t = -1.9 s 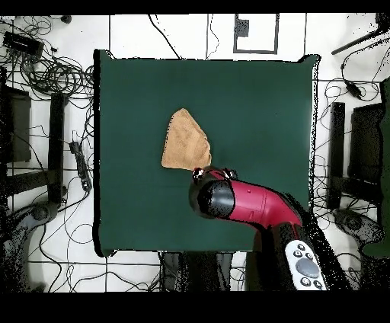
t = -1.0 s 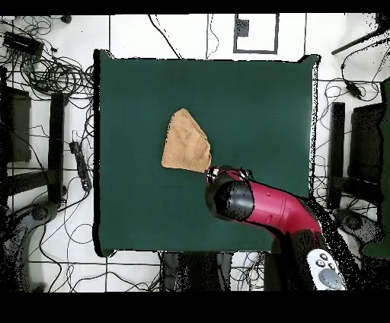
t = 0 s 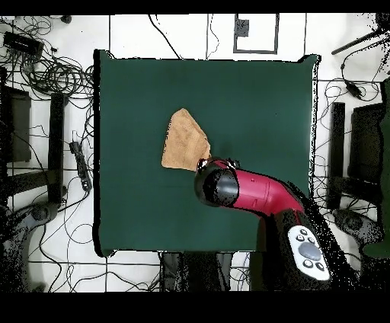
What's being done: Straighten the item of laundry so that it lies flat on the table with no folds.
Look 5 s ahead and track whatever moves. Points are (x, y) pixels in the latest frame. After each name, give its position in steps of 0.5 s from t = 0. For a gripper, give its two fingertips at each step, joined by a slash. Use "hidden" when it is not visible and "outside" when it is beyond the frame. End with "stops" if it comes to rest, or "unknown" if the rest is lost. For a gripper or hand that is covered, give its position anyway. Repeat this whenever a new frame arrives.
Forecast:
gripper: (212, 162)/(224, 163) (210, 155)/(223, 155) (211, 145)/(223, 146) (207, 139)/(220, 138) (204, 135)/(217, 135) (202, 141)/(214, 141) (201, 147)/(213, 146) (200, 148)/(211, 147) (202, 146)/(209, 146) (206, 146)/(206, 146) (207, 146)/(207, 146)

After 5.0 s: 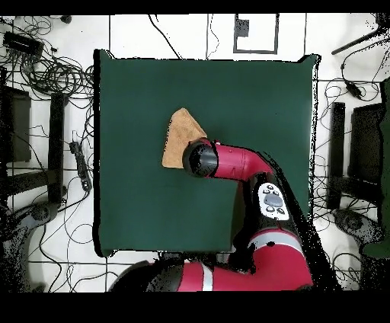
tan towel: (185, 143) (186, 142) (189, 141) (192, 139) (195, 138) (195, 136) (194, 134) (195, 133) stops
gripper: (207, 145)/(207, 145) (206, 146)/(206, 146) (205, 137)/(205, 137) (208, 135)/(208, 135) (210, 137)/(210, 137) (198, 128)/(198, 128) (189, 129)/(189, 129) (195, 135)/(195, 135) (197, 134)/(197, 134) (195, 127)/(195, 127) (188, 122)/(188, 122)

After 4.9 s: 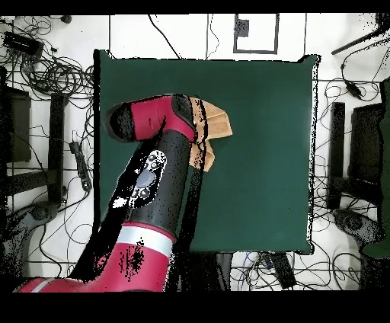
tan towel: (194, 130) (194, 130) (193, 130) (192, 129) (190, 129) (188, 129) (185, 129) stops
gripper: (189, 122)/(189, 122) (186, 121)/(186, 121) (185, 119)/(185, 119) (176, 119)/(176, 119) (168, 118)/(168, 118) (165, 117)/(165, 117) (157, 112)/(157, 112) (153, 112)/(153, 112) (148, 110)/(158, 112) (149, 110)/(159, 112) (144, 96)/(156, 99)

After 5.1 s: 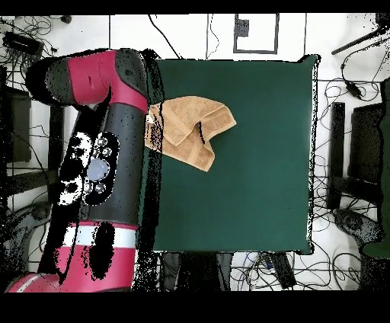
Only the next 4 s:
gripper: (139, 87)/(151, 91) (126, 60)/(141, 66) (139, 33)/(155, 43) (173, 40)/(187, 50) (172, 51)/(185, 59) (166, 55)/(180, 62) (173, 56)/(186, 63) (190, 60)/(203, 66) (195, 71)/(209, 74)

